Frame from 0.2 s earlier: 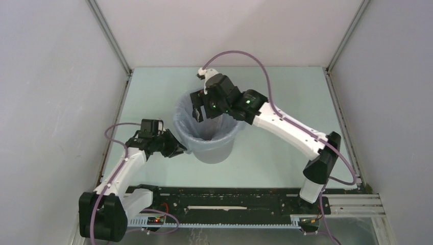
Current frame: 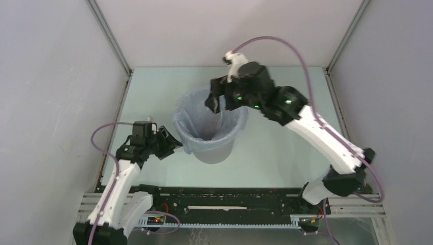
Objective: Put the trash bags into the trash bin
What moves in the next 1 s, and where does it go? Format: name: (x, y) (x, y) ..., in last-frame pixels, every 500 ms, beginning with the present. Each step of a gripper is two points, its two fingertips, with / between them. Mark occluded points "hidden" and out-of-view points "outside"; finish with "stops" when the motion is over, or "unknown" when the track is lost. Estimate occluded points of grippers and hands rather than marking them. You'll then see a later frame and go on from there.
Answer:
robot's left gripper: (174, 151)/(181, 145) (131, 121)/(145, 112) (83, 99)/(103, 94)
robot's right gripper: (207, 102)/(225, 95) (286, 88)/(307, 85) (330, 88)/(350, 86)

